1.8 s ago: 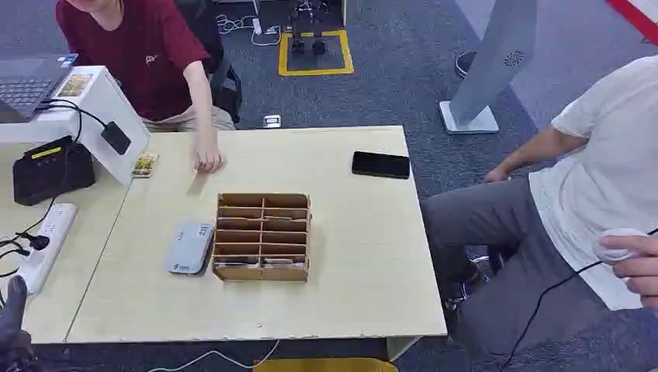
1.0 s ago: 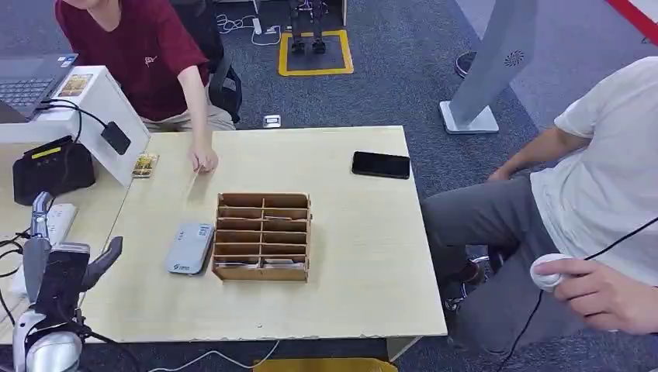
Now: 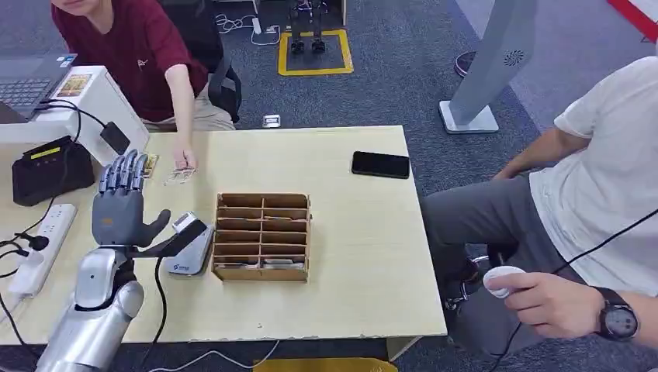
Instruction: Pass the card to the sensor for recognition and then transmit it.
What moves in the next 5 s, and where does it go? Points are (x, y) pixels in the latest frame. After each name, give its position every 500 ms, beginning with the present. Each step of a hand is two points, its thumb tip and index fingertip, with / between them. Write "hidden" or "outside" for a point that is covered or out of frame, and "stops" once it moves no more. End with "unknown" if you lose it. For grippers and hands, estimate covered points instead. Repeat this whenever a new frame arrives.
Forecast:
yellow picture card: (179, 177) (177, 186) (175, 189) (179, 189) (189, 189) (182, 187) (165, 201) (152, 229) (156, 245) (166, 245) (171, 242)
yellow picture card: (236, 263) (236, 263) (236, 263) (236, 263) (239, 267) (242, 271) (244, 275) stops
round white wired device: (506, 282) (515, 286) (540, 289) (569, 298) (570, 320) (565, 330) (573, 362) (567, 365) (553, 342) (529, 333) (519, 337)
robot hand: (167, 212)/(143, 154) (172, 204)/(164, 169) (175, 197)/(178, 179) (179, 195)/(181, 182) (185, 196)/(179, 185) (178, 195)/(165, 184) (161, 209)/(146, 197) (148, 237)/(131, 226) (154, 253)/(137, 241) (164, 252)/(149, 240) (168, 249)/(153, 236)
right hand of person in red: (179, 170)/(188, 172) (182, 176)/(189, 179) (182, 183)/(188, 187) (186, 194)/(192, 201) (202, 212)/(210, 221) (206, 221)/(216, 230) (209, 224)/(219, 236) (208, 224)/(220, 240) (204, 222)/(214, 240) (195, 206)/(208, 219) (191, 196)/(205, 209)
right hand of person in white: (514, 284)/(486, 284) (524, 282)/(497, 289) (542, 278)/(517, 292) (562, 283)/(538, 301) (566, 306)/(535, 322) (561, 317)/(531, 331) (572, 354)/(546, 364) (566, 356)/(541, 369) (547, 331)/(524, 343) (521, 321)/(504, 338) (510, 325)/(497, 345)

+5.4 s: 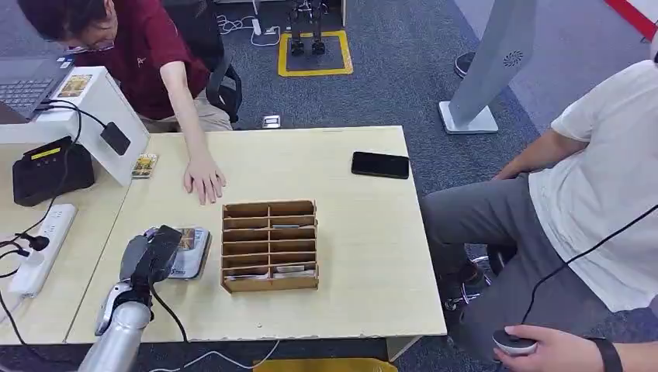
yellow picture card: (173, 239) (170, 242) (169, 242) (162, 218) (147, 157) (131, 95) (136, 81) (154, 97) hidden hidden (137, 171)
round white wired device: (515, 342) (512, 335) (535, 300) (559, 257) (531, 238) (503, 219) (494, 215) (497, 221) hidden hidden hidden
robot hand: (169, 247)/(154, 233) (166, 248)/(152, 235) (165, 248)/(152, 236) (158, 224)/(147, 212) (143, 163)/(135, 150) (128, 103)/(123, 88) (133, 91)/(131, 73) (152, 110)/(151, 88) (162, 127)/(162, 90) (168, 142)/(168, 82) (182, 248)/(171, 179)
right hand of person in red: (189, 191)/(203, 203) (190, 191)/(203, 203) (190, 191)/(204, 203) (177, 170)/(190, 185) (145, 116)/(157, 138) (113, 62)/(124, 91) (121, 57)/(126, 83) (156, 85)/(152, 101) (165, 115)/(158, 128) (155, 147)/(151, 161) (143, 155)/(145, 169)
right hand of person in white: (506, 330)/(495, 351) (503, 322)/(491, 342) (531, 287)/(505, 304) (562, 245)/(522, 258) (536, 233)/(503, 236) (510, 222)/(484, 214) (502, 220)/(477, 210) (505, 225)/(479, 217) outside outside outside

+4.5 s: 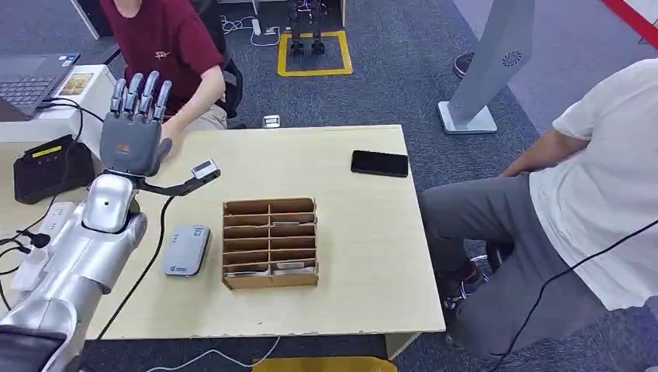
round white wired device: hidden hidden hidden hidden (602, 243) (591, 246) stops
robot hand: (168, 142)/(168, 82) (182, 248)/(171, 179) (172, 305)/(151, 228) (176, 307)/(163, 235) (202, 297)/(205, 237) (223, 297)/(235, 241) (224, 295)/(236, 239) (223, 296)/(234, 240) (223, 296)/(234, 240) (223, 296)/(235, 240) (221, 307)/(233, 249)
right hand of person in red: (155, 147)/(151, 161) (143, 155)/(145, 169) (139, 155)/(141, 170) (142, 150)/(142, 166) (144, 147)/(143, 164) (142, 148)/(142, 164) (142, 147)/(141, 163) (143, 146)/(142, 162) (144, 145)/(144, 160) (146, 140)/(147, 153) (147, 125)/(147, 137)
left hand of person in red: outside outside (106, 53)/(113, 67) (99, 55)/(99, 65) (90, 58)/(79, 64) outside outside (115, 75)/(110, 79) stops
right hand of person in white: outside outside (656, 236)/(634, 227) (637, 241)/(610, 232) (606, 247)/(575, 239) (595, 250)/(564, 244) stops

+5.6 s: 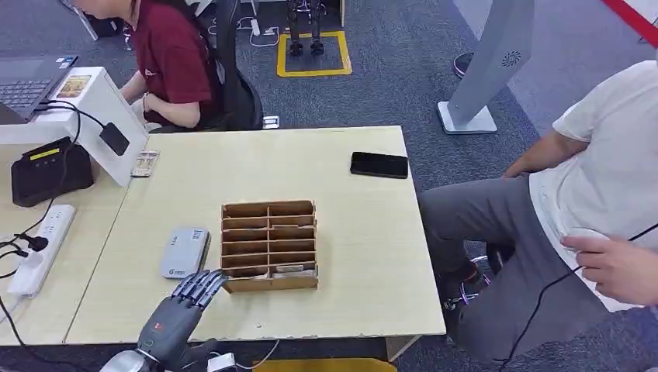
yellow picture card: (246, 275) (246, 275) (246, 275) (246, 275) (246, 275) (246, 275) (246, 275) (246, 275) (246, 276) (245, 282) (221, 250)
round white wired device: (586, 244) (588, 233) (588, 238) (587, 238) (581, 238) (575, 238) (570, 241) (568, 246) (569, 249) hidden hidden
robot hand: (216, 341)/(226, 275) (216, 341)/(227, 274) (234, 301)/(242, 240) (236, 302)/(244, 242) (236, 307)/(244, 247) (236, 312)/(244, 252) (236, 315)/(245, 255) (238, 313)/(245, 253) (241, 301)/(247, 248) (240, 294)/(246, 270) (215, 253)/(217, 242)
right hand of person in red: (137, 106)/(138, 121) (138, 107)/(135, 119) (136, 103)/(137, 118) (154, 104)/(151, 116) (176, 134)/(177, 147) (198, 165)/(203, 178) (210, 184)/(219, 197) stops
right hand of person in white: (591, 248)/(561, 240) (592, 237)/(560, 229) (592, 243)/(561, 235) (591, 243)/(560, 235) (586, 242)/(555, 235) (581, 242)/(550, 235) (577, 243)/(547, 238) (575, 247)/(546, 246) (585, 244)/(558, 242) (631, 215)/(610, 206) (644, 207)/(625, 198)

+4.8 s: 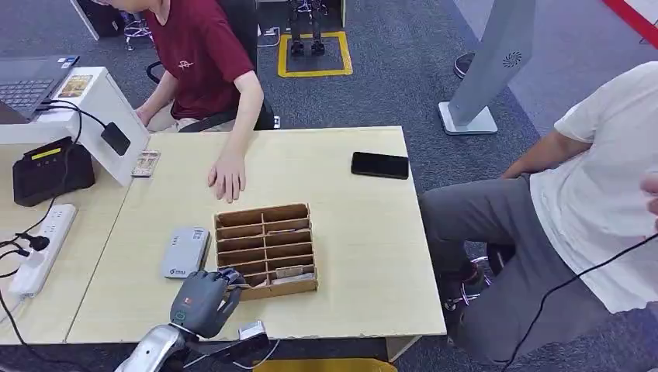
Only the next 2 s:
yellow picture card: (245, 285) (186, 197) (128, 109) (127, 122) (126, 135)
round white wired device: hidden hidden (580, 242) (553, 252) (526, 262)
robot hand: (240, 290)/(245, 283) (177, 197)/(176, 181) (115, 104)/(107, 80) (122, 122)/(116, 101) (130, 140)/(124, 122)
right hand of person in red: (210, 185)/(219, 198) (210, 184)/(218, 197) (211, 184)/(218, 196) (180, 166)/(184, 177) (150, 148)/(150, 159)
right hand of person in white: (656, 197)/(642, 185) (624, 221)/(599, 217) (590, 246)/(557, 249) (564, 249)/(530, 259) (537, 252)/(503, 270)

